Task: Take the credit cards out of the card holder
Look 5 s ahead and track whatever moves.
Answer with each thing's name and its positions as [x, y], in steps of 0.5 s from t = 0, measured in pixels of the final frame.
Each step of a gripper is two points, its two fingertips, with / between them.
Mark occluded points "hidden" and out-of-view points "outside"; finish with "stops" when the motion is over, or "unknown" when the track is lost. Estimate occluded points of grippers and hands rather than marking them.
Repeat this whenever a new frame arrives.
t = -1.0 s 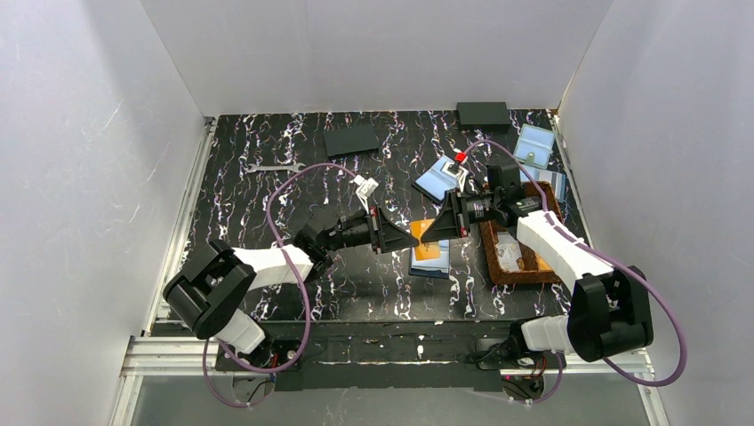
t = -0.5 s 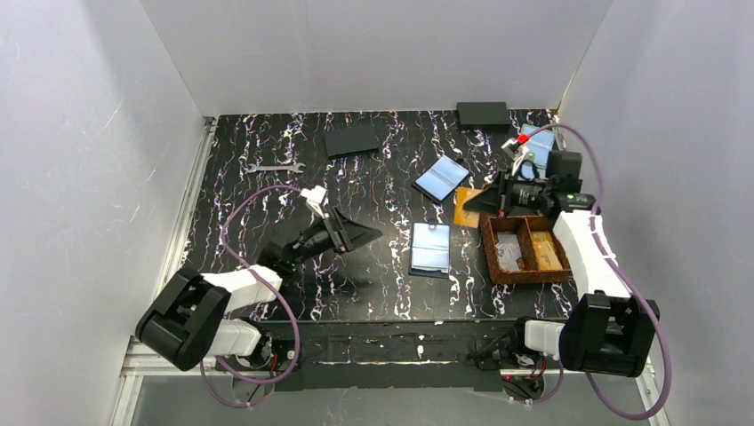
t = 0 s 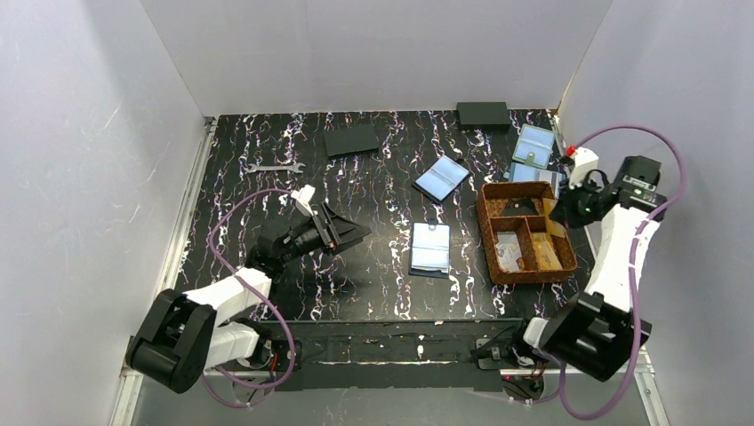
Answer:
orange credit card: [555, 218] [559, 240] [551, 246] [545, 248] [544, 250] [543, 251] hidden hidden hidden hidden hidden
open blue card holder with strap: [430, 249] [430, 249] [430, 249] [430, 249] [430, 249] [430, 249] [430, 249] [430, 249] [418, 251] [403, 253] [395, 253]
left gripper: [364, 239]/[371, 231] [366, 236]/[367, 231] [358, 233]/[360, 228] [354, 235]/[357, 230] [356, 237]/[358, 233] [357, 240]/[359, 235] [364, 255]/[371, 247] [373, 275]/[386, 261] stops
right gripper: [550, 214]/[554, 219] [556, 238]/[561, 241] [546, 243]/[552, 246] [540, 245]/[546, 247] [541, 244]/[549, 245] [544, 243]/[553, 242] [500, 247]/[514, 245] [443, 252]/[463, 250] [423, 250]/[441, 248] [409, 247]/[424, 244] [415, 244]/[432, 245]

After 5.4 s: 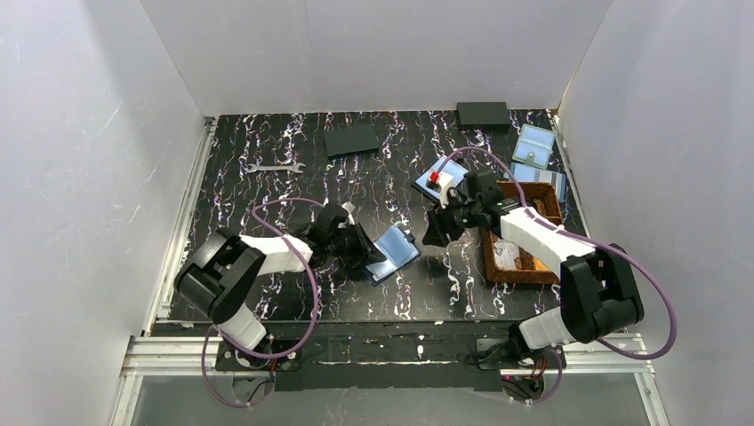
left gripper: [372, 277]/[385, 259] [356, 248]/[365, 241] [335, 210]/[343, 202] [322, 207]/[328, 197] [313, 212]/[319, 204] [311, 213]/[317, 206] stops
right gripper: [424, 242]/[443, 246] [450, 222]/[470, 231] [479, 184]/[498, 200] [504, 155]/[521, 180] [513, 151]/[530, 179] stops

